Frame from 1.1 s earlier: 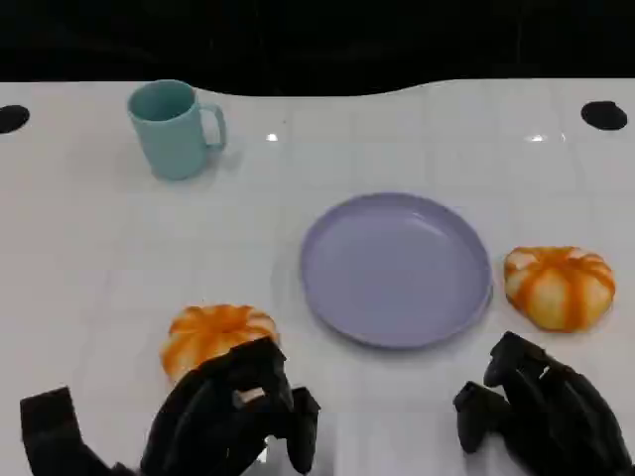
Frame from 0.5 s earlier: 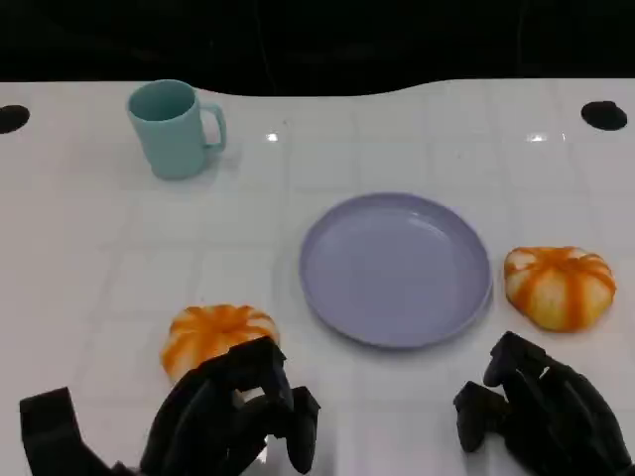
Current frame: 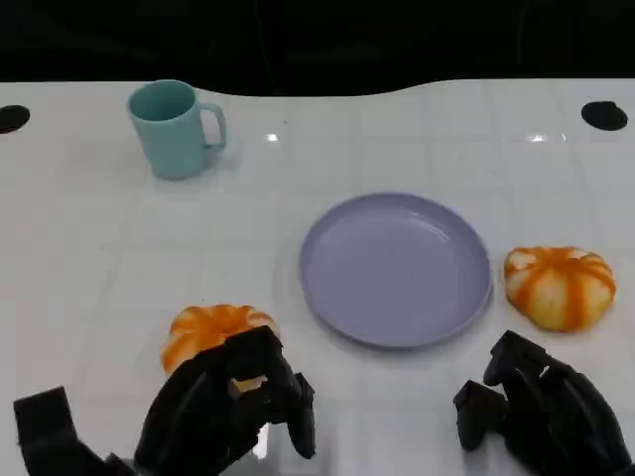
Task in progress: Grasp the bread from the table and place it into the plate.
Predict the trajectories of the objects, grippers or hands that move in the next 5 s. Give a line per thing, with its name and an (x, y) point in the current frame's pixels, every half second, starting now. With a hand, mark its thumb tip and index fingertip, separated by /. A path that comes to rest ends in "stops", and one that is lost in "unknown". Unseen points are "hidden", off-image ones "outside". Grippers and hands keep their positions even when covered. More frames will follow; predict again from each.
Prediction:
orange striped bread: (220, 356) (220, 356) (220, 356) (220, 356) (224, 354) (224, 346) (226, 336) (240, 297) (290, 238) (347, 227) (363, 239)
left robot hand: (308, 456)/(300, 405) (270, 424)/(319, 327) (237, 432)/(288, 301) (219, 418)/(266, 305) (207, 403)/(253, 313) (216, 384)/(243, 309) (224, 369)/(240, 301) (235, 332)/(252, 264) (280, 275)/(301, 202) (327, 266)/(361, 185) (332, 277)/(380, 188)

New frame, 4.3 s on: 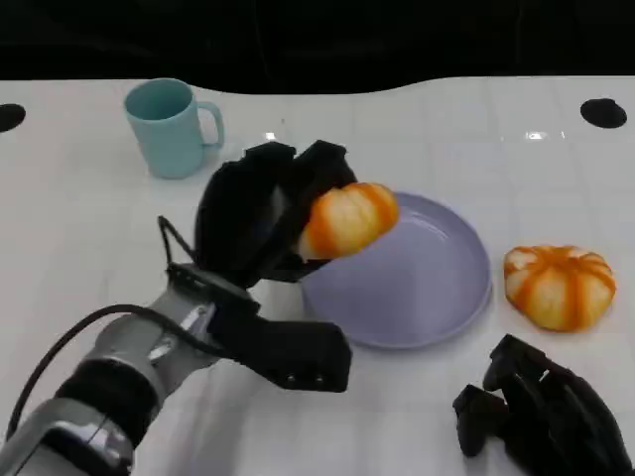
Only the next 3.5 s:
orange striped bread: (340, 222) (357, 234) (373, 247) (387, 252) (371, 247) stops
left robot hand: (324, 261)/(353, 184) (330, 273)/(373, 187) (336, 284)/(392, 189) (341, 299)/(396, 194) (348, 319)/(390, 205) (327, 344)/(375, 252) (323, 416)/(337, 355) (316, 458)/(309, 406)

